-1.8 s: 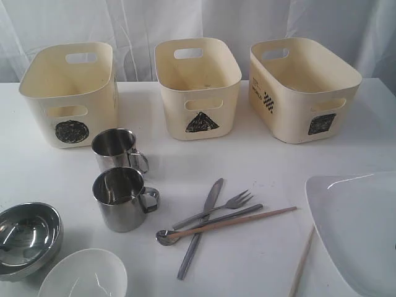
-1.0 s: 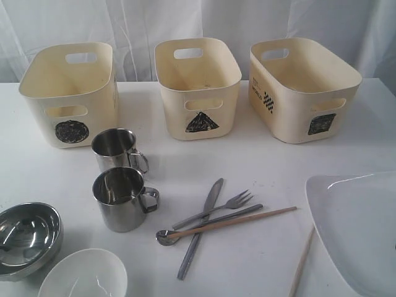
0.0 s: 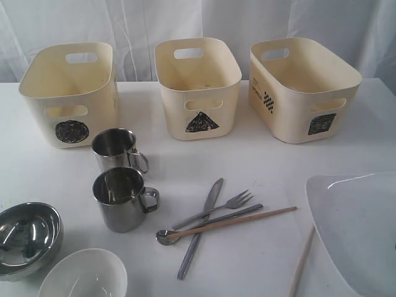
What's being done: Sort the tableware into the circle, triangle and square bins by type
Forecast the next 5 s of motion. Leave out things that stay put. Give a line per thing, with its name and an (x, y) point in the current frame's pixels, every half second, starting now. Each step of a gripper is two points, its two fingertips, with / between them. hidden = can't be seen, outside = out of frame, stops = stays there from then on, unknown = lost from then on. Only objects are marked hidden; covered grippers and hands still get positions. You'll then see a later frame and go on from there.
steel bowl: (24, 241) (24, 241) (24, 241) (23, 241) (18, 239) (17, 238) (18, 225) (12, 100) (40, 31) (68, 79) (74, 94)
robot's left gripper: outside outside outside outside/(9, 200) outside/(14, 214) outside/(11, 206) outside/(9, 231) outside outside (26, 66)/(51, 66) (1, 63)/(31, 58)

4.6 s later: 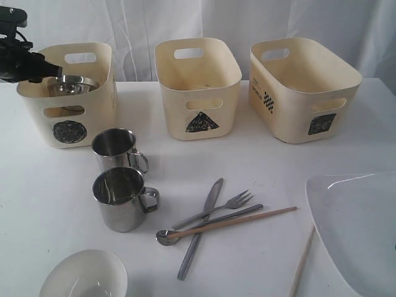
steel bowl: (73, 90) (74, 95) (75, 99) (75, 101) (75, 101) (75, 101) (75, 101) (75, 102) (75, 103) (75, 103) hidden
steel mug with flat handle: (123, 199) (123, 199) (123, 199) (123, 199) (108, 199) (90, 101) (51, 18) (72, 68) (76, 89) (74, 93) (74, 93)
steel mug with wire handle: (118, 155) (118, 155) (118, 155) (118, 155) (118, 155) (118, 155) (118, 155) (118, 155) (118, 155) (118, 153) (123, 147)
robot's left gripper: (23, 66)/(50, 66) (10, 92)/(40, 86) (86, 160)/(109, 153) (85, 170)/(110, 167) (93, 200)/(104, 198) (85, 111)/(92, 111) outside (56, 58)/(70, 61) (44, 32)/(77, 37) (82, 119)/(100, 114) (90, 157)/(115, 146)

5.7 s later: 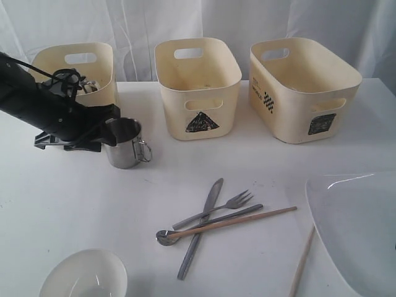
steel mug with wire handle: (125, 143) (126, 143) (124, 141) (123, 140) (123, 140) (123, 140) (125, 143) (100, 83) (61, 6) (76, 43) (91, 72)
robot's left gripper: (99, 148)/(116, 138) (107, 152)/(123, 140) (109, 146)/(124, 133) (101, 145)/(126, 127) (96, 140)/(122, 117) (92, 144)/(114, 117) (103, 146)/(108, 140) (108, 133)/(112, 130) outside (63, 57)/(74, 56) (48, 14)/(75, 13)

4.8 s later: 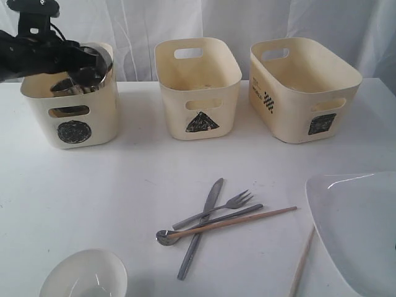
steel mug with wire handle: (90, 67) (93, 79) (93, 82) stops
white bowl: (84, 282) (84, 282) (84, 282) (84, 283) (85, 283) (84, 267) (51, 155) (39, 7) (75, 54) (87, 66) (87, 66)
robot's left gripper: (58, 49)/(83, 48) (55, 18)/(81, 18) (52, 202)/(71, 205) (63, 244)/(76, 255) (84, 242)/(95, 255) (86, 259)/(95, 269) (56, 127)/(64, 131) outside (48, 36)/(64, 37) (46, 35)/(53, 36) outside

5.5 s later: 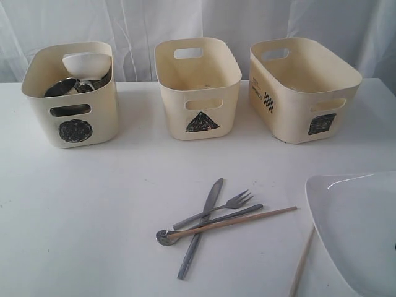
robot's right gripper: outside outside outside outside outside outside outside outside (365, 106)/(365, 106) (247, 239)/(247, 239) (256, 257)/(281, 255)

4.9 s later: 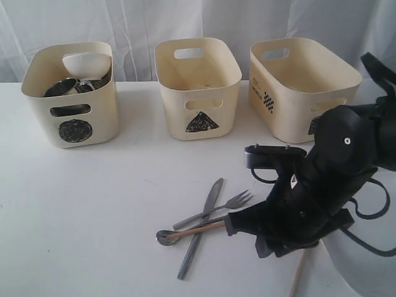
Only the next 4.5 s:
wooden chopstick: (232, 222) (232, 222) (232, 222) (242, 227) (258, 234) (264, 216) (229, 101) (193, 33) (193, 60) hidden
steel fork: (215, 209) (215, 209) (215, 209) (213, 207) (210, 203) (207, 200) stops
steel spoon: (205, 225) (205, 225) (205, 225) (204, 224) (201, 222) stops
robot's right gripper: (254, 248)/(270, 247) (271, 289)/(301, 292) (264, 274)/(294, 278) (278, 276)/(307, 278) (263, 242)/(267, 243) (258, 210)/(262, 211) (219, 50)/(223, 51) (193, 8)/(197, 9) (193, 29)/(215, 31) (191, 110)/(192, 109)

